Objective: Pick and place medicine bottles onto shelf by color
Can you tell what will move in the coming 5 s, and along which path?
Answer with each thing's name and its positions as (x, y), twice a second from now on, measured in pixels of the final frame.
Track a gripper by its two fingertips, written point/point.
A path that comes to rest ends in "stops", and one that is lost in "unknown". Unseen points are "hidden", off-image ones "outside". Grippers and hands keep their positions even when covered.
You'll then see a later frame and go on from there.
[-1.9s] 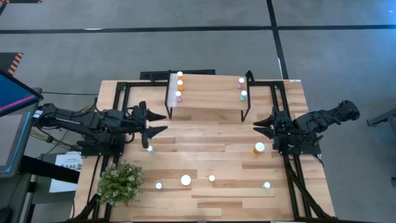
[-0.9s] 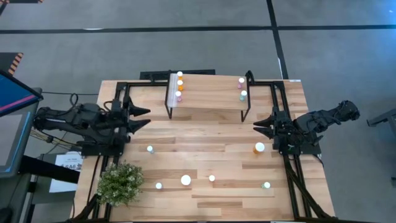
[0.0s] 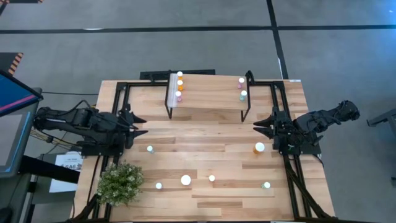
robot's right gripper: (253, 129)/(254, 124) (253, 129)/(254, 124) (253, 129)/(254, 124) (250, 139)/(250, 135) (255, 141)/(255, 136) (258, 146)/(260, 138) (260, 150)/(263, 136) (258, 149)/(263, 135) (255, 148)/(264, 136) (254, 146)/(266, 139) (254, 149)/(268, 142)

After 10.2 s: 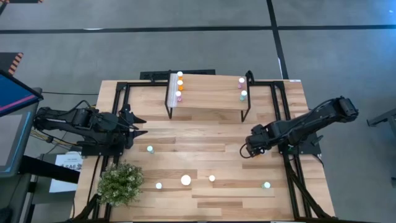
large orange bottle with white cap: (260, 151) hidden hidden (259, 151) hidden hidden (233, 118) (228, 110) (225, 106) (225, 103) (224, 98)
robot's right gripper: (256, 149)/(267, 143) (256, 150)/(266, 144) (256, 149)/(265, 145) (257, 149)/(264, 146) (253, 146)/(261, 142) (244, 135)/(251, 132) (234, 121)/(241, 118) (226, 107)/(232, 105) (225, 104)/(231, 102) (225, 103)/(231, 100) (223, 98)/(228, 95)

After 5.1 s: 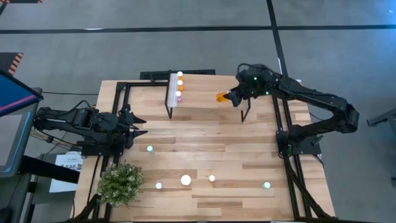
large orange bottle with white cap: (223, 97) (223, 94) hidden hidden hidden hidden hidden hidden (227, 87) (227, 87) hidden
robot's right gripper: (223, 96)/(227, 92) (223, 95)/(226, 89) (222, 89)/(227, 84) (221, 89)/(226, 82) (222, 86)/(227, 79) (223, 86)/(228, 80) (225, 90)/(229, 83) (223, 89)/(227, 82) (222, 90)/(227, 81) (222, 86)/(229, 75) (222, 93)/(231, 79)

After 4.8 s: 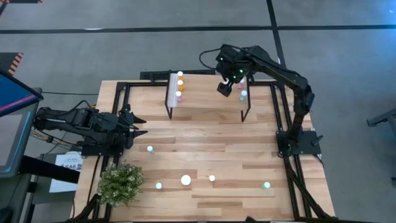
robot's left gripper: (146, 123)/(148, 131) (146, 123)/(148, 131) (146, 123)/(148, 131) (146, 123)/(148, 131) (146, 123)/(148, 131) (146, 123)/(148, 131) (146, 112)/(150, 119) (157, 126)/(161, 133) (153, 142)/(157, 148) (146, 143)/(151, 149) (148, 145)/(153, 151)
robot's right gripper: (222, 91)/(230, 79) (229, 107)/(239, 92) (236, 134)/(245, 120) (233, 139)/(245, 126) (232, 141)/(241, 127) (227, 143)/(235, 127) (227, 144)/(235, 128) stops

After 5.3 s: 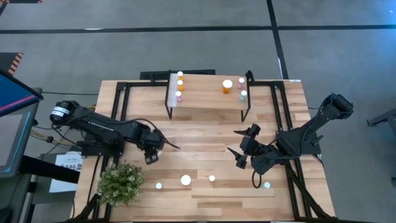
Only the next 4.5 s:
small teal bottle with white cap: hidden hidden hidden hidden (201, 124) (238, 118) stops
robot's left gripper: (151, 145)/(154, 152) (156, 148)/(155, 156) (160, 147)/(158, 154) (164, 147)/(164, 151) (193, 107)/(196, 112) (196, 97)/(200, 101) (198, 109)/(201, 114) (191, 123)/(193, 128) (197, 145)/(198, 150) (175, 161)/(176, 170)

